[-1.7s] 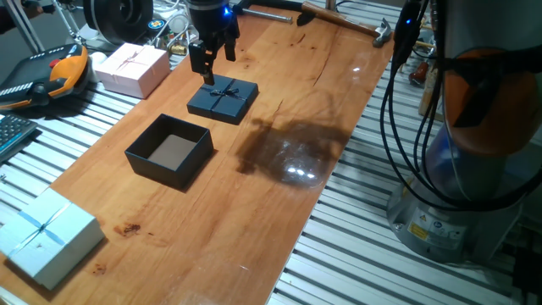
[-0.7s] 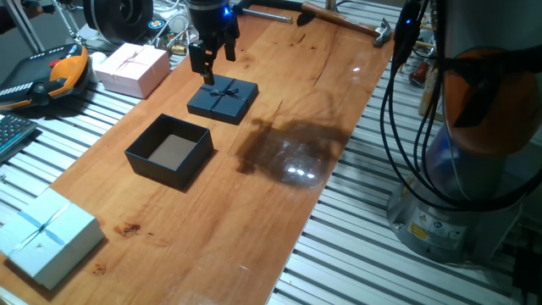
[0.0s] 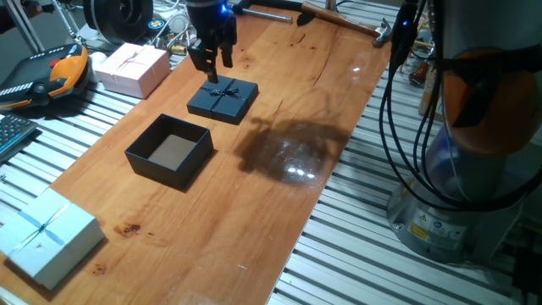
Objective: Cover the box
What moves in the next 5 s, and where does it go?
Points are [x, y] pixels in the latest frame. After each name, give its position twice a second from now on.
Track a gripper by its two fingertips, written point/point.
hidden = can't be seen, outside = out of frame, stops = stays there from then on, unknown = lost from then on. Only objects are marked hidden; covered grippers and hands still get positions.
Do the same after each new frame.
gripper: [213, 81]/[228, 66] [218, 78]/[224, 73] [221, 76]/[221, 76] [221, 79]/[221, 79] [223, 83]/[223, 83] [229, 83]/[229, 83] stops

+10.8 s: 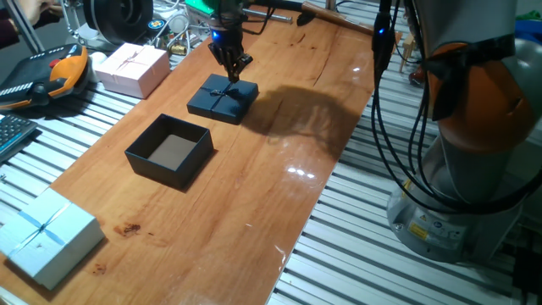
gripper: [232, 79]/[235, 80] [231, 82]/[233, 84] [227, 81]/[230, 83] [229, 82]/[229, 82] [229, 82]/[229, 82] [225, 82]/[228, 84] [220, 81]/[231, 87] [216, 80]/[233, 89] [219, 84]/[230, 92] stops

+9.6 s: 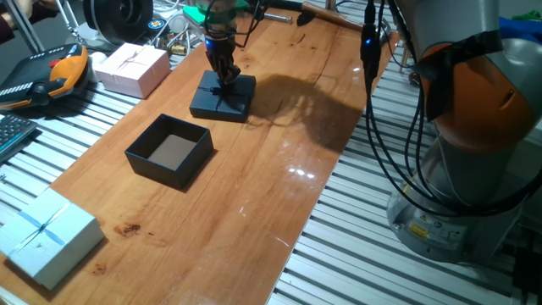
black box lid with ribbon bow: [223, 96] [219, 92] [217, 87] [214, 84] [212, 83] [210, 84] [210, 85] [210, 84] [211, 83] [208, 83] [201, 85]
gripper: [225, 87]/[225, 88] [222, 84]/[223, 85] [218, 80]/[219, 80] [216, 75]/[217, 76] [214, 74]/[215, 75] [212, 76]/[213, 77] [212, 76]/[213, 77] [213, 76]/[213, 76] [213, 76]/[213, 76] [211, 75]/[211, 75] [204, 74]/[205, 75]

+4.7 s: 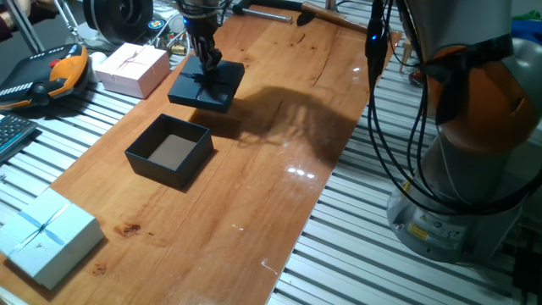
black box lid with ribbon bow: [206, 83] [197, 86] [193, 92] [189, 98] [188, 103] [186, 108] [184, 113] [182, 116] [179, 120] [175, 128] [170, 134]
gripper: [208, 74]/[209, 75] [201, 75]/[201, 76] [196, 82]/[196, 83] [191, 90]/[192, 90] [188, 98]/[189, 98] [188, 101]/[189, 102] [188, 102]/[188, 102] [188, 102]/[188, 103] [182, 109]/[183, 109] [178, 117]/[178, 118] [173, 122]/[174, 122]

